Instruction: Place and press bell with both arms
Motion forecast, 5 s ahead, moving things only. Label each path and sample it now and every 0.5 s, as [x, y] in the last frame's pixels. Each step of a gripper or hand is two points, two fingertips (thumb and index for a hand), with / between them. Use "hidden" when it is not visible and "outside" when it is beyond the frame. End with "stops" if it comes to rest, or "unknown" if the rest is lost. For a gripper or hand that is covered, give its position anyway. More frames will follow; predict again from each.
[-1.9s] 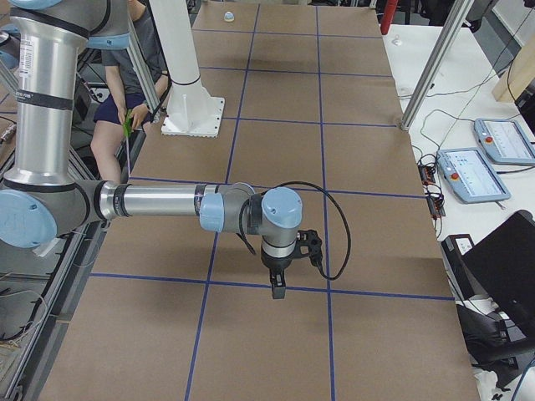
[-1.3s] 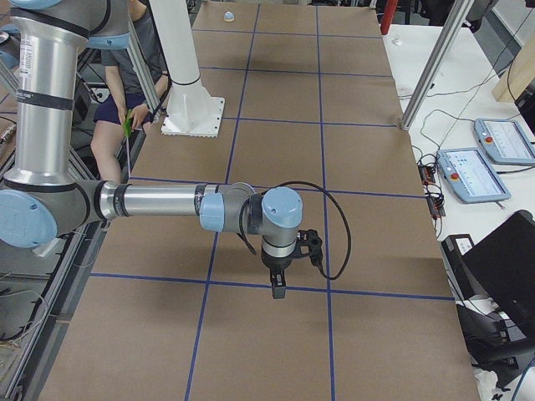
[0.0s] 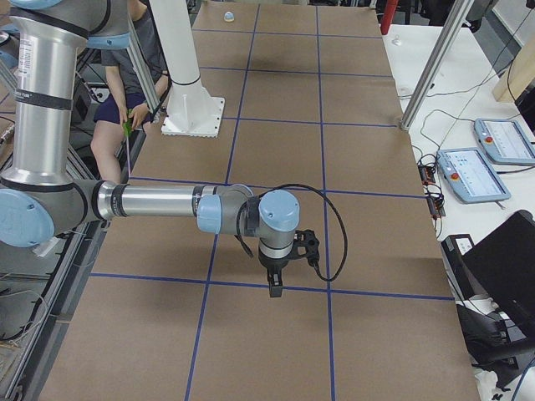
green-handled reacher tool: [128, 149] [128, 150] [128, 150] [128, 151] [129, 152] [121, 161] [110, 177] [102, 194] [98, 205] stops
hand on the left: [127, 121]/[124, 126] [128, 121]/[124, 127] [129, 120]/[125, 127] [130, 121]/[125, 127] [131, 122]/[126, 128] [125, 129]/[120, 135] [112, 144]/[107, 151] [102, 161]/[97, 168] [98, 168]/[92, 176] stops
hand on the right: [130, 116]/[132, 128] [129, 115]/[132, 127] [128, 114]/[131, 127] [129, 115]/[132, 127] [131, 116]/[133, 128] [132, 120]/[135, 131] [135, 127]/[137, 134] outside outside outside [118, 156]/[122, 162]
robot's left gripper: outside/[313, 1] [313, 10]/[309, 19] [297, 12]/[294, 21] [274, 8]/[271, 16] [255, 4]/[252, 11] [247, 4]/[243, 11] [243, 5]/[239, 12] [241, 6]/[236, 12] [237, 7]/[233, 13] stops

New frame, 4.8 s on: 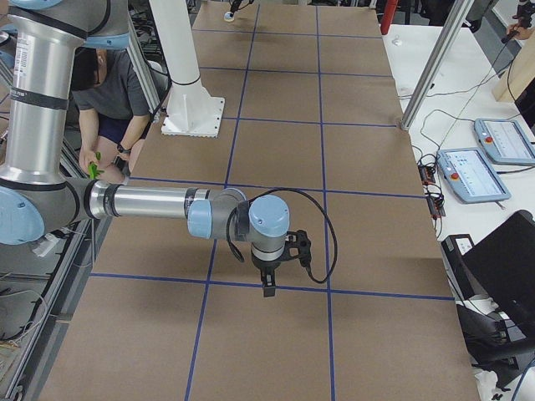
green-handled reacher tool: [94, 205] [99, 205] [103, 204] [106, 196] [109, 188] [112, 185] [114, 182] stops
hand on the left: [95, 163]/[88, 171] [102, 168]/[95, 175] [108, 172]/[102, 177] [112, 162]/[106, 168] [116, 152]/[111, 159] [116, 150]/[112, 157] stops
hand on the right: [118, 156]/[121, 162] [119, 156]/[123, 163] [119, 155]/[125, 162] [119, 148]/[124, 155] [118, 141]/[122, 148] [118, 147]/[121, 155] [118, 153]/[120, 162] stops

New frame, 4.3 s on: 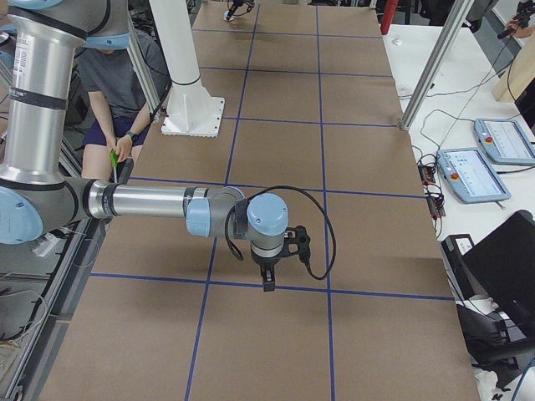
small blue and white bell: [229, 17] [232, 18] [235, 19] [243, 20] [263, 24] [282, 27] [302, 32] [322, 37] [317, 56] [304, 80] [291, 104]
hand on the left: [115, 149]/[111, 155] [115, 148]/[111, 154] [115, 148]/[111, 154] [115, 148]/[111, 154] [115, 148]/[111, 154] [115, 148]/[110, 154] [115, 154]/[111, 160] [116, 164]/[113, 171] [116, 169]/[113, 176] [115, 172]/[111, 179] [114, 175]/[110, 182]
robot's left gripper: [231, 12]/[228, 17] [231, 12]/[227, 16] [235, 14]/[231, 18] [244, 16]/[241, 20] [263, 19]/[260, 23] [284, 23]/[281, 28] [308, 29]/[305, 34] [327, 33]/[325, 38] [323, 53]/[321, 60] [309, 86]/[308, 94] [294, 103]/[293, 112]
robot's right gripper: [264, 254]/[268, 284] [265, 254]/[268, 284] [264, 256]/[267, 285] [263, 257]/[266, 287] [263, 260]/[265, 290] [263, 261]/[265, 291] [263, 262]/[265, 292] [262, 264]/[263, 294] [260, 266]/[262, 296] stops

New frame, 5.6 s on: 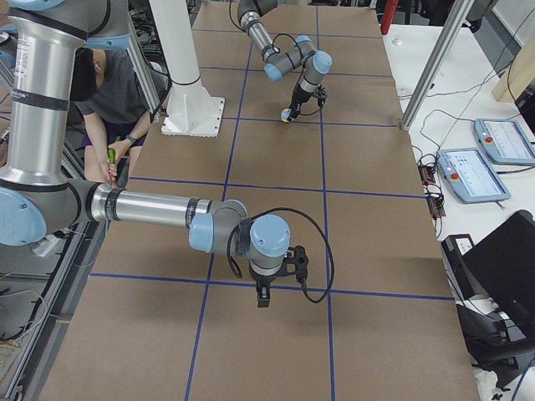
green-handled reacher tool: [110, 185] [116, 182] [119, 182] stops
hand on the left: [114, 175]/[110, 182] [118, 175]/[115, 181] [118, 172]/[115, 179] [118, 167]/[115, 174] [118, 162]/[115, 169] [118, 156]/[115, 163] outside outside outside outside [118, 153]/[115, 162]
hand on the right: [110, 149]/[115, 162] [111, 149]/[118, 161] [113, 152]/[120, 163] [114, 151]/[121, 162] [115, 150]/[121, 162] [117, 149]/[122, 161] [120, 149]/[124, 160] [123, 149]/[126, 158] [122, 149]/[125, 158] stops
robot's left gripper: [290, 111]/[289, 120] [290, 112]/[289, 121] [291, 113]/[290, 121] [292, 111]/[290, 122] [297, 105]/[296, 117] [313, 82]/[312, 92] [315, 52]/[311, 60] [310, 26]/[304, 33] [305, 3]/[298, 10] outside outside
robot's right gripper: [261, 268]/[262, 299] [261, 268]/[262, 299] [261, 268]/[262, 299] [261, 268]/[262, 298] [266, 263]/[268, 294] [287, 249]/[294, 278] [298, 222]/[309, 248] [304, 169]/[314, 193] [306, 122]/[312, 142] [297, 97]/[300, 115] [286, 96]/[287, 109]

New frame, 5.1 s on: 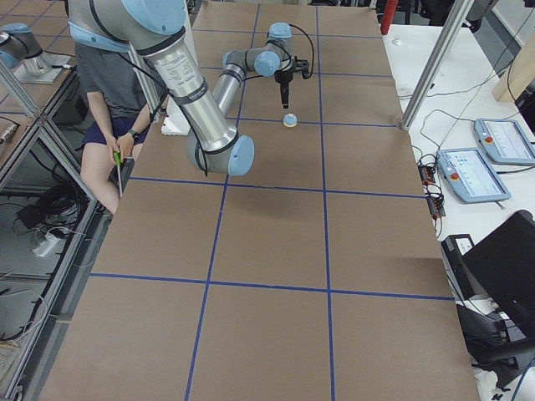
robot's right gripper: [286, 95]/[286, 108] [289, 105]/[289, 113] [290, 113]/[290, 113] [290, 115]/[290, 115] [290, 117]/[290, 117] [290, 117]/[290, 117] [290, 114]/[290, 114] [294, 112]/[294, 112] [305, 115]/[306, 124] [315, 144]/[322, 159] [315, 198]/[326, 218]

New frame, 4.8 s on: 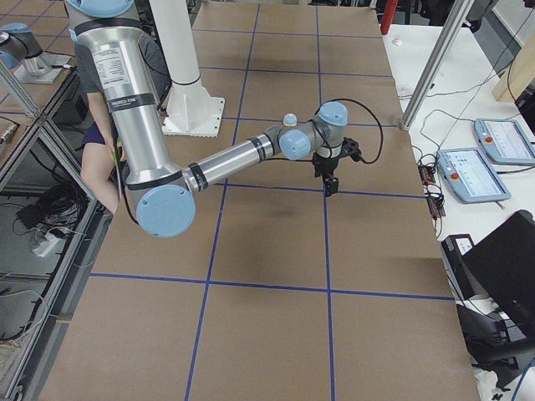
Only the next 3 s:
green-handled reacher tool: [120, 180] [106, 176] [101, 162] [97, 147] [94, 136] stops
hand on the left: [117, 152]/[115, 160] [115, 149]/[110, 155] [115, 147]/[110, 153] stops
robot's right gripper: [318, 178]/[328, 196] [300, 239]/[310, 263] [271, 272]/[276, 301] [268, 276]/[273, 305] stops

